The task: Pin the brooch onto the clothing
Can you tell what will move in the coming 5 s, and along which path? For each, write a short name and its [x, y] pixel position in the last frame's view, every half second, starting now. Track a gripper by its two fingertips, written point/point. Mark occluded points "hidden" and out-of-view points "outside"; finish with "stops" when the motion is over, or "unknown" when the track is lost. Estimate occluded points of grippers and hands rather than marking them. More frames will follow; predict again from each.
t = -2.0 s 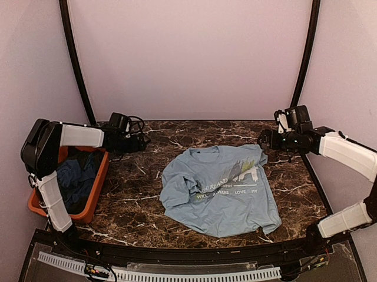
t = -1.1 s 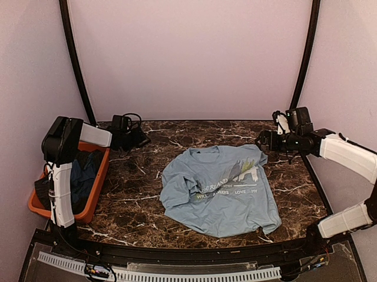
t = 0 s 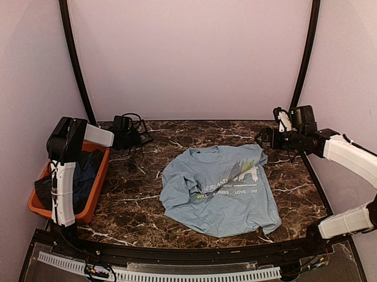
black frame display case: [143, 133] [143, 133] [143, 133] [143, 133] [143, 133] [143, 133] [144, 133] [145, 135] [147, 137] [147, 138] [150, 141]
robot's left gripper: [137, 140]/[140, 138] [136, 143]/[139, 142] [133, 132]/[142, 125] [134, 141]/[146, 135] [136, 138]/[149, 133] [135, 138]/[147, 135] [137, 138]/[144, 137] [140, 140]/[143, 139] [140, 141]/[143, 140] [142, 135]/[143, 135] [145, 140]/[145, 139]
robot's right gripper: [255, 138]/[274, 141] [256, 140]/[275, 142] [256, 139]/[274, 141] [254, 140]/[273, 142] [254, 140]/[273, 143] [254, 140]/[272, 142] [254, 139]/[272, 141] [253, 139]/[271, 141] [251, 140]/[269, 142] [248, 141]/[266, 142] [244, 140]/[262, 139]

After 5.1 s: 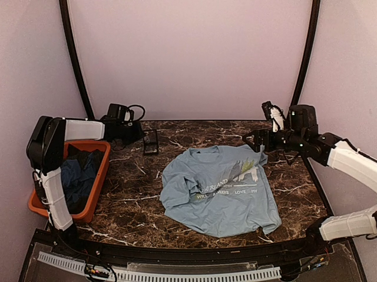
round white-backed brooch: [147, 139] [157, 127] [172, 137] [181, 143] [182, 144] [183, 145] [184, 145] [190, 140] [216, 120] [217, 147] [210, 157]
robot's left gripper: [145, 135]/[145, 135] [160, 117]/[161, 117] [175, 138]/[175, 137] [176, 140]/[177, 139] [178, 141]/[178, 140] [178, 142]/[179, 141] [180, 141]/[181, 140] [180, 146]/[182, 139] [148, 139]/[161, 122] [165, 136]/[174, 132] [194, 151]/[198, 153]
robot's right gripper: [243, 138]/[261, 134] [210, 153]/[224, 125] [184, 151]/[189, 134] [186, 149]/[189, 135] [184, 147]/[186, 136] [186, 151]/[187, 144] [187, 147]/[187, 144] [187, 145]/[188, 144] [218, 118]/[218, 118] [223, 146]/[223, 146] [216, 155]/[216, 155]

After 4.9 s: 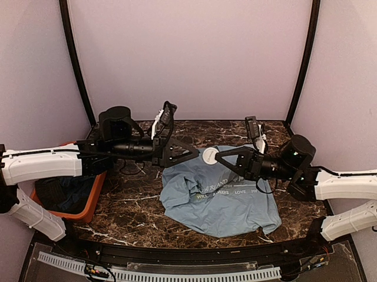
round white-backed brooch: [211, 156] [206, 161] [205, 157] [205, 154] [206, 152] [207, 149] [208, 146] [210, 144] [208, 150] [207, 156] [207, 159]
robot's left gripper: [194, 150]/[197, 152] [197, 156]/[200, 159] [197, 154]/[202, 159] [188, 147]/[193, 152] [188, 145]/[190, 153] [189, 144]/[189, 153] [187, 140]/[187, 151] [186, 143]/[186, 156] [189, 157]/[189, 168] [196, 155]/[192, 164] [202, 157]/[200, 161]
robot's right gripper: [216, 155]/[216, 155] [211, 160]/[211, 160] [210, 159]/[210, 158] [212, 150]/[212, 150] [211, 151]/[211, 151] [212, 148]/[212, 147] [218, 142]/[218, 142] [216, 144]/[216, 144] [213, 148]/[213, 148] [212, 157]/[212, 157] [213, 158]/[213, 157]

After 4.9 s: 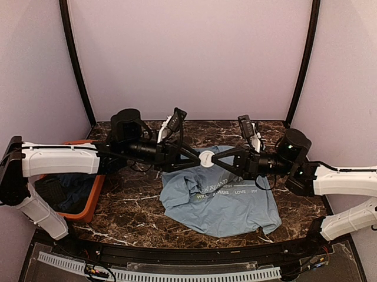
round white-backed brooch: [207, 159] [209, 159] [209, 162] [205, 169] [202, 163] [202, 164] [198, 174] [197, 177] [196, 179] [195, 180] [201, 173]
robot's left gripper: [202, 158]/[199, 163] [203, 157]/[202, 160] [204, 162]/[204, 162] [200, 170]/[200, 170] [197, 162]/[197, 163] [196, 165]/[196, 165] [193, 176]/[193, 176] [192, 178]/[192, 178] [191, 178]/[191, 178] [191, 179]/[191, 180] [191, 178]/[191, 182]
robot's right gripper: [212, 158]/[212, 158] [214, 158]/[214, 158] [213, 160]/[213, 158] [212, 158]/[212, 147] [207, 171]/[209, 159] [209, 171]/[211, 159] [206, 173]/[207, 162] [204, 172]/[205, 165] [202, 176]/[202, 171] [199, 179]/[199, 179] [206, 178]/[206, 178]

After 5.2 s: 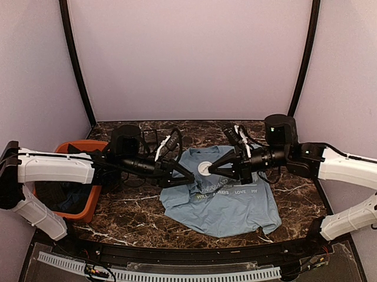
robot's left gripper: [193, 177]/[193, 180] [199, 172]/[198, 175] [201, 168]/[201, 170] [204, 168]/[203, 169] [206, 169]/[205, 169] [206, 169]/[205, 170] [206, 168]/[205, 168] [206, 168]/[205, 168] [206, 170]/[206, 170] [203, 172]/[203, 172] [200, 173]/[203, 174]

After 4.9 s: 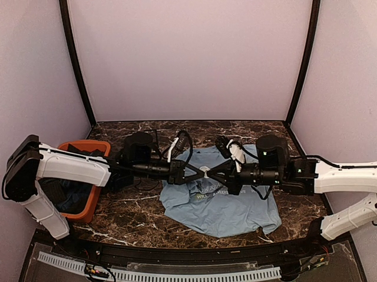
round white-backed brooch: [204, 172] [209, 168] [230, 161] [259, 161] [283, 161] [282, 162] [280, 164] hidden hidden hidden hidden
robot's left gripper: [201, 173]/[203, 174] [184, 165]/[185, 171] [182, 158]/[195, 170] [221, 165]/[236, 179] [225, 174]/[234, 187] [228, 171]/[235, 182] [234, 176]/[235, 177] [234, 182]/[235, 182] [232, 177]/[232, 178] [230, 178]/[233, 181] [230, 174]/[238, 181]
robot's right gripper: [207, 174]/[207, 173] [209, 168]/[209, 168] [241, 156]/[241, 156] [274, 161]/[274, 161] [284, 162]/[284, 162] [284, 162]/[285, 162] [282, 165]/[282, 165] [271, 173]/[271, 174] [253, 173]/[253, 173] [249, 171]/[249, 171] [250, 172]/[250, 172]

